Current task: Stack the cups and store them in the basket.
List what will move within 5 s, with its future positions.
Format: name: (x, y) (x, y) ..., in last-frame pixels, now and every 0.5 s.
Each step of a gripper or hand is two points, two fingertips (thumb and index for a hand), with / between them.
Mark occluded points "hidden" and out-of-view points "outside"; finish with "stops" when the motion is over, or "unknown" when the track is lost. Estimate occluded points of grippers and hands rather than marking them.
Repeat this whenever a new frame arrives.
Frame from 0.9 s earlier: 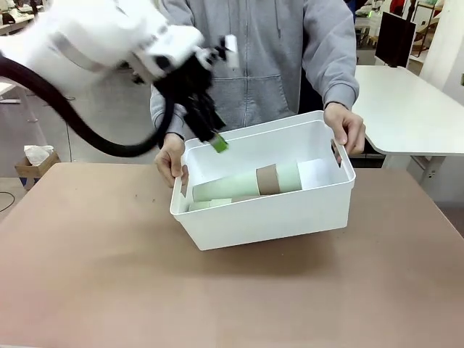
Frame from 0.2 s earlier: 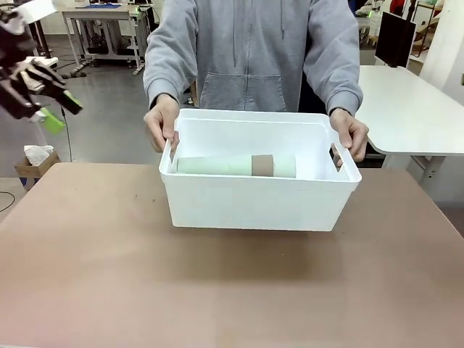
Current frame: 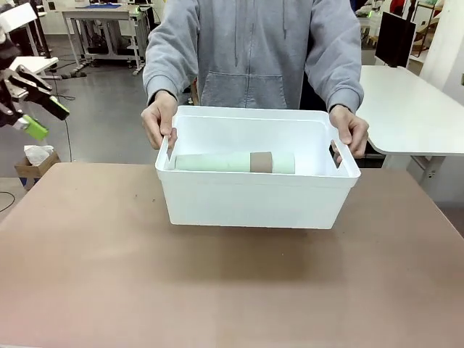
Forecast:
white plastic basket: (257, 167) (260, 169) (263, 169) (264, 169) (263, 158) (260, 141) (254, 126) (265, 116) (306, 99) (347, 83) (365, 68)
stack of green and brown cups: (236, 165) (239, 165) (242, 166) (242, 165) (243, 155) (243, 138) (240, 124) (250, 112) (298, 95) (346, 79) hidden
human hand on the left: (166, 133)/(160, 147) (169, 135)/(163, 149) (172, 138)/(166, 151) (173, 138)/(167, 151) (175, 126)/(170, 140) (180, 110)/(174, 124) (185, 100)/(181, 112) (205, 96)/(202, 107) (274, 92)/(268, 99) (344, 88)/(334, 91) (380, 72)/(373, 77)
human hand on the right: (346, 142)/(352, 152) (350, 142)/(355, 152) (352, 143)/(358, 152) (352, 142)/(357, 151) (349, 130)/(354, 140) (341, 112)/(346, 122) (321, 99)/(326, 109) (319, 90)/(325, 97) (339, 69)/(347, 74) (359, 49)/(368, 51) (349, 40)/(360, 41)
robot's left gripper: (47, 136)/(69, 117) (37, 139)/(62, 116) (43, 142)/(67, 119) stops

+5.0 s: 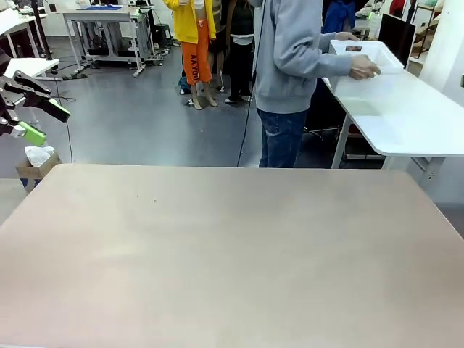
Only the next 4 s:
white plastic basket: (365, 68) (380, 76) (389, 82) (394, 87) stops
human hand on the left: (380, 72)/(373, 77) (399, 78)/(393, 83) (410, 83)/(405, 88) (417, 88)/(413, 93) (388, 99)/(384, 105) (327, 124)/(323, 129) (299, 133)/(296, 139) (300, 133)/(296, 140) (308, 137)/(304, 146)
human hand on the right: (349, 40)/(360, 41) (362, 49)/(371, 50) (371, 55)/(379, 57) (377, 60)/(384, 62) outside outside outside outside outside

